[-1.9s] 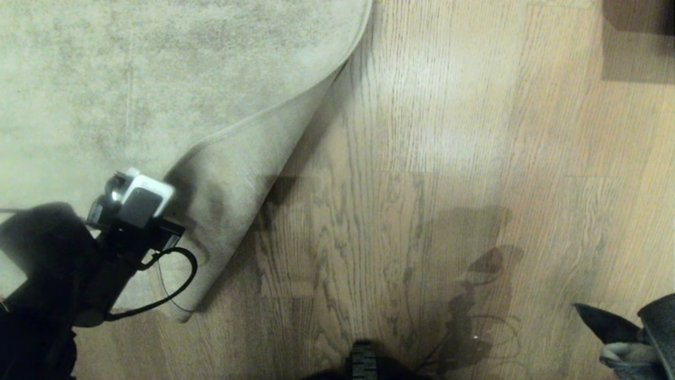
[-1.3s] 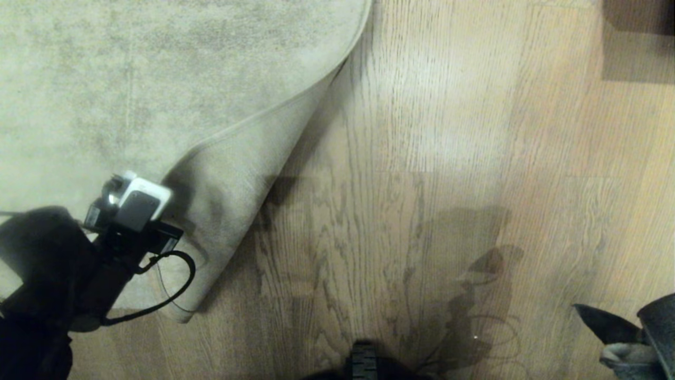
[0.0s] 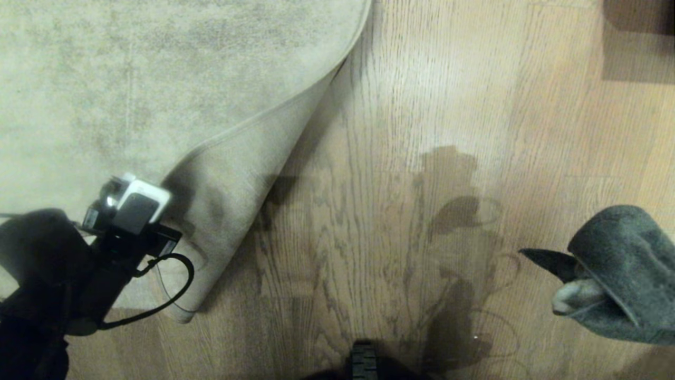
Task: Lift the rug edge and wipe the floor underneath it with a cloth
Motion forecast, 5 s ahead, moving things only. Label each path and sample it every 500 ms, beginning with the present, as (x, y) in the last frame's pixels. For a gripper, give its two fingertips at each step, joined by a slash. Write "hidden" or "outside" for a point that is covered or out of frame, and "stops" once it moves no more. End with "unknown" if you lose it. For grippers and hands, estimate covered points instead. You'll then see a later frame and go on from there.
dark grey cloth: (623, 275) (539, 280) (453, 277) (370, 261) (322, 249) (303, 242) (295, 238) (295, 231) (304, 223) (312, 212) (336, 207)
robot's left gripper: (165, 197)/(169, 199) (170, 198)/(175, 200) (172, 200)/(176, 202) (175, 202)/(179, 204) (175, 205)/(179, 207) stops
robot's right gripper: outside (572, 301)/(573, 299) (478, 292)/(479, 289) (383, 279)/(384, 277) (335, 264)/(336, 262) (313, 264)/(314, 263) (297, 266)/(298, 264) (296, 244)/(297, 243) (306, 229)/(308, 228) (317, 215)/(318, 214) (342, 210)/(343, 209)

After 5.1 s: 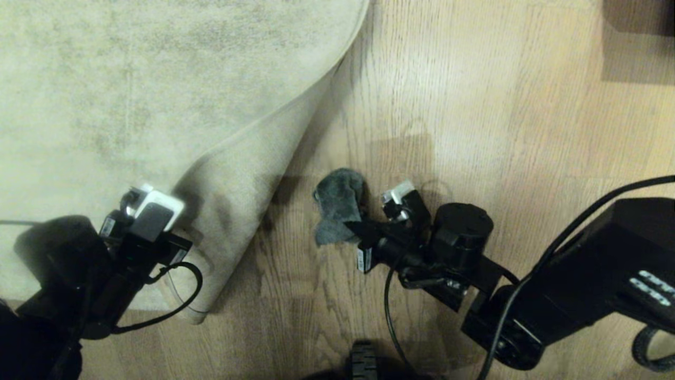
dark grey cloth: (340, 206) (311, 241) (298, 278) (303, 306) (312, 292) (321, 245) (348, 207) (343, 219) (304, 262) (295, 260) (296, 253)
robot's right gripper: (344, 215)/(345, 214) (314, 268)/(316, 266) (305, 299)/(306, 298) (310, 347)/(312, 345) (310, 307)/(312, 305) (323, 255)/(324, 254) (354, 214)/(355, 213) (349, 246)/(351, 244) (308, 289)/(310, 287) (294, 284)/(295, 284) (292, 270)/(294, 269)

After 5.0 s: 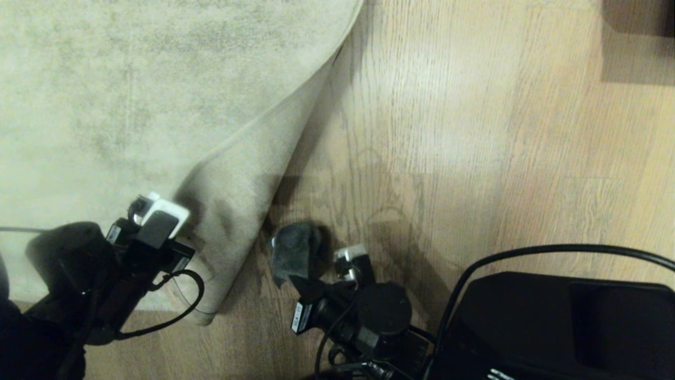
dark grey cloth: (296, 253) (314, 229) (338, 228) (361, 229) (341, 279) (315, 291) (309, 274) (324, 237) (350, 206) (390, 198) (437, 209)
robot's right gripper: (292, 270)/(294, 269) (320, 228)/(322, 228) (344, 204)/(346, 204) (368, 246)/(370, 246) (345, 312)/(347, 311) (312, 326)/(314, 325) (304, 294)/(306, 293) (325, 246)/(326, 246) (354, 209)/(356, 208) (392, 211)/(393, 211) (441, 233)/(443, 233)

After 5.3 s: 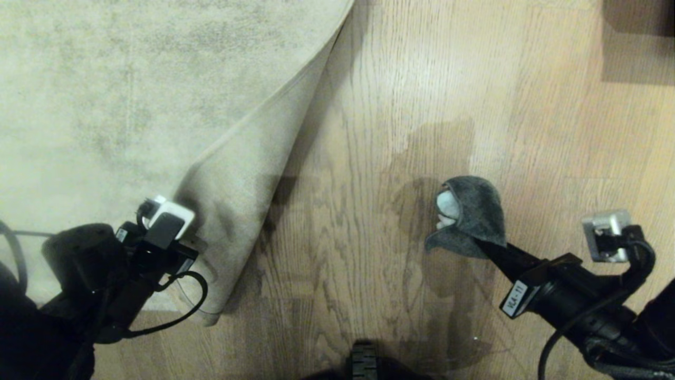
dark grey cloth: (468, 216) (537, 204) (588, 213) (611, 253) (633, 293) (640, 321) (636, 341) (635, 349) (636, 348) (638, 344) (638, 342)
robot's right gripper: (480, 234)/(481, 234) (556, 220)/(558, 220) (634, 207)/(636, 207) (666, 214)/(668, 214) outside outside outside outside outside outside outside

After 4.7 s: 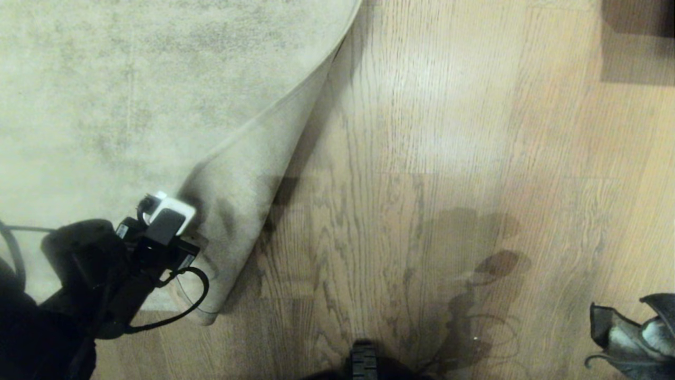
light grey rug: (153, 137) (159, 136) (159, 135) (158, 135) (157, 134) (159, 135) (161, 135) (162, 135) (164, 136) (167, 138) (174, 149)
robot's left gripper: (182, 218)/(186, 219) (190, 211)/(194, 213) (196, 212)/(200, 214) (173, 205)/(178, 207) (167, 203)/(172, 205) (166, 209)/(171, 211) (181, 213)/(186, 215) (187, 219)/(192, 221) (179, 215)/(201, 224) (167, 205)/(214, 224) (155, 182)/(217, 205)

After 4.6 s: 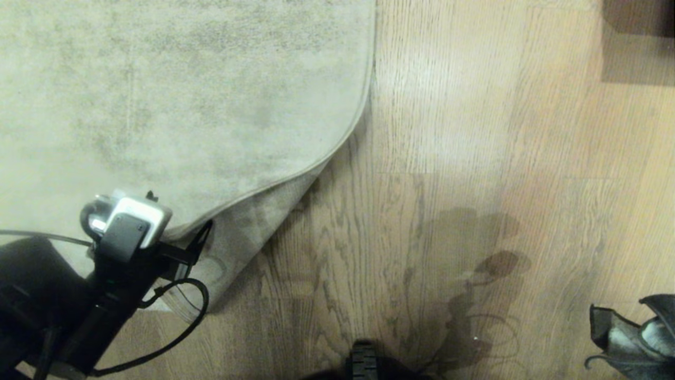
light grey rug: (168, 138) (176, 152) (183, 163) (185, 157) stops
robot's left gripper: (164, 201)/(215, 222) (154, 179)/(219, 204) (145, 176)/(216, 203) (162, 194)/(219, 219) (214, 228)/(216, 229) (236, 281)/(237, 283) (252, 295)/(253, 296) (278, 309)/(279, 311) (299, 312)/(300, 314) (313, 319)/(314, 320) (320, 313)/(320, 314)

